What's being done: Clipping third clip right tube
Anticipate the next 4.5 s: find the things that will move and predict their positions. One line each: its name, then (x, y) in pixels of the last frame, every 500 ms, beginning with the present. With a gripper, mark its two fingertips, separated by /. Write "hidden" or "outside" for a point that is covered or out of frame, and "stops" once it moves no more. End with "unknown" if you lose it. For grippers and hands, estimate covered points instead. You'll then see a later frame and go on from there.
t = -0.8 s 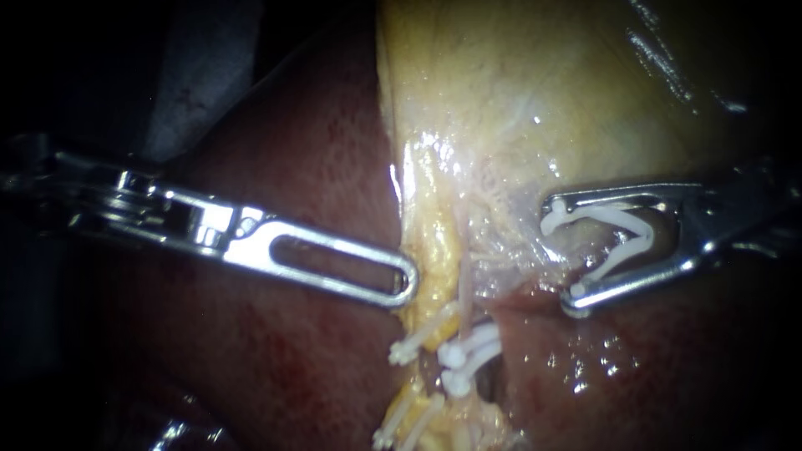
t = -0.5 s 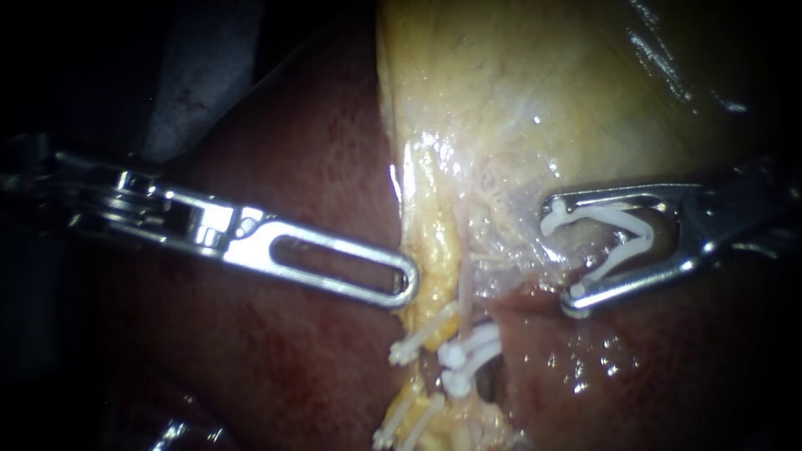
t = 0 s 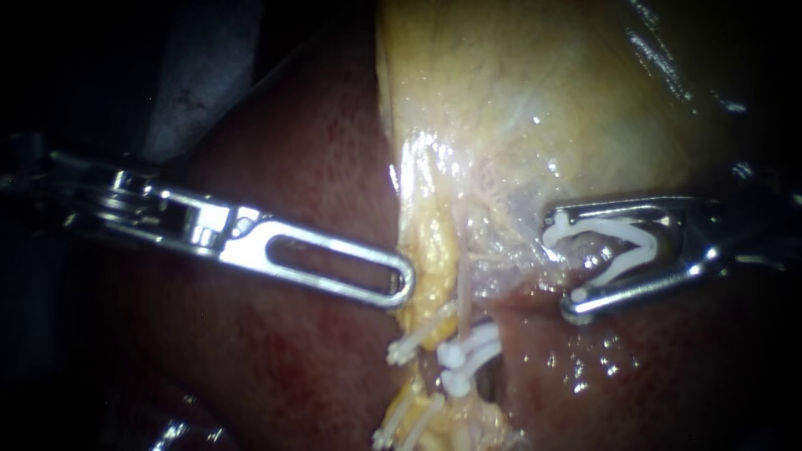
white surgical clip: (606, 251) (597, 257) (569, 276) (511, 297) (482, 298) (478, 291) (463, 287) (445, 283) (431, 274) (424, 269)
yellow gallbladder: (549, 135) (539, 138) (526, 139) (520, 136) (518, 134) (516, 132) stops
translucent surgical clip: (420, 335) (381, 322) (335, 298) (321, 290) stops
left gripper: (412, 283)/(406, 288) (370, 267)/(364, 272) (323, 236)/(320, 242) (310, 228)/(305, 233) stops
right gripper: (549, 217)/(566, 309) (539, 228)/(555, 313) (518, 244)/(528, 328) (465, 269)/(467, 347) (435, 271)/(440, 345) (433, 264)/(440, 333) (421, 261)/(424, 329) (405, 258)/(403, 325) (390, 253)/(388, 315) (381, 251)/(380, 309)

